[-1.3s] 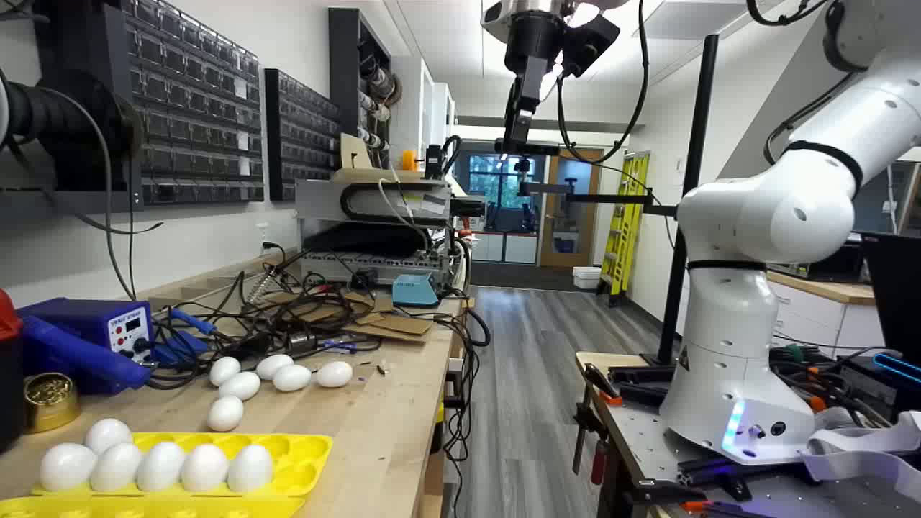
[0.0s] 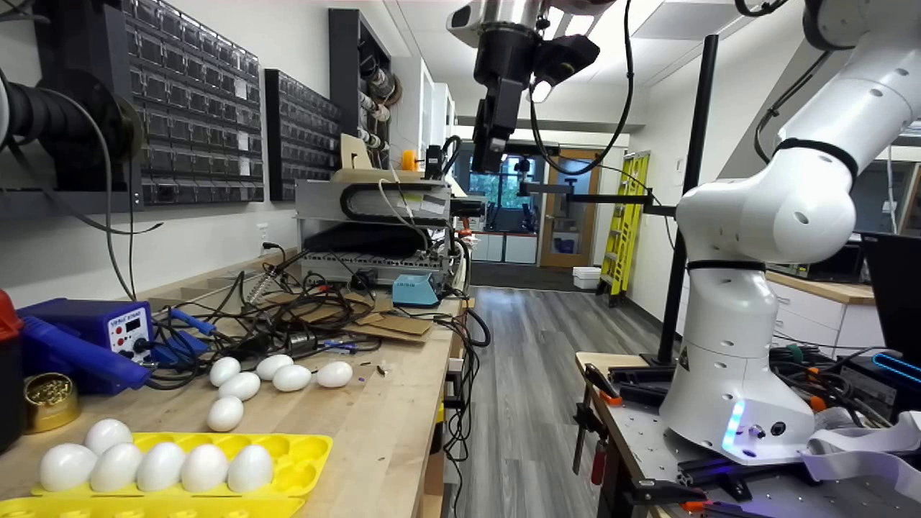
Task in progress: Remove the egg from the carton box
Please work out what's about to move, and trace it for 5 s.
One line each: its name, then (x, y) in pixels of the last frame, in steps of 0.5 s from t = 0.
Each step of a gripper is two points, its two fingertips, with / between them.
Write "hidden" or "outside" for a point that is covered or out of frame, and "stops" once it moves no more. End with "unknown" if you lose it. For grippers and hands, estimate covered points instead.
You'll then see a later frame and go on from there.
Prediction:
gripper: (479, 170)/(491, 170) (435, 225)/(443, 237) (411, 252)/(416, 270) (411, 255)/(417, 274) (396, 295)/(396, 325) (365, 331)/(355, 370) (318, 372)/(297, 418) (292, 399)/(264, 451) (279, 412)/(248, 464) (268, 434)/(241, 480) (253, 449)/(237, 476)

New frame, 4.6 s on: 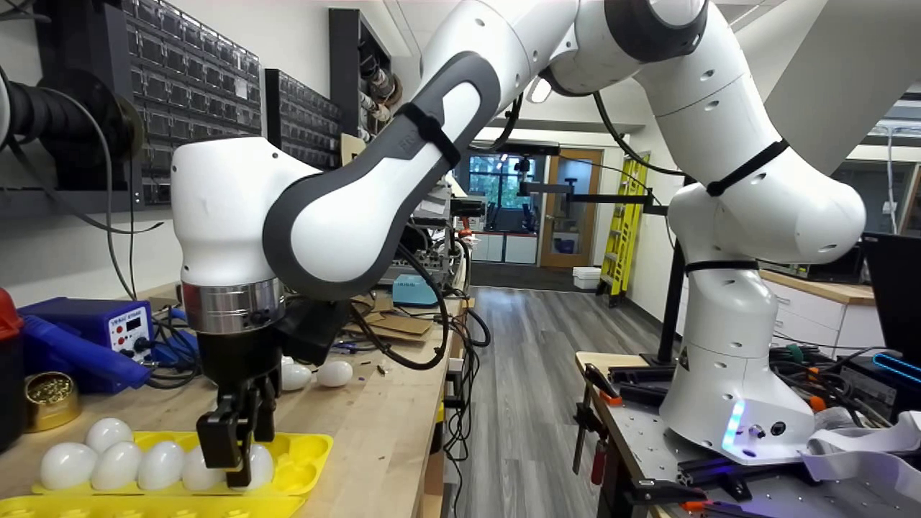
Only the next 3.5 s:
white egg: (250, 469) (246, 465) (243, 435) (253, 382) (282, 366) (301, 388) (283, 399) (262, 408)
gripper: (265, 439)/(240, 481) (252, 451)/(236, 477) (245, 418)/(227, 442) (256, 357)/(239, 374) (286, 350)/(272, 366) (305, 373)/(292, 390) (307, 376)/(293, 395) (304, 350)/(278, 384)

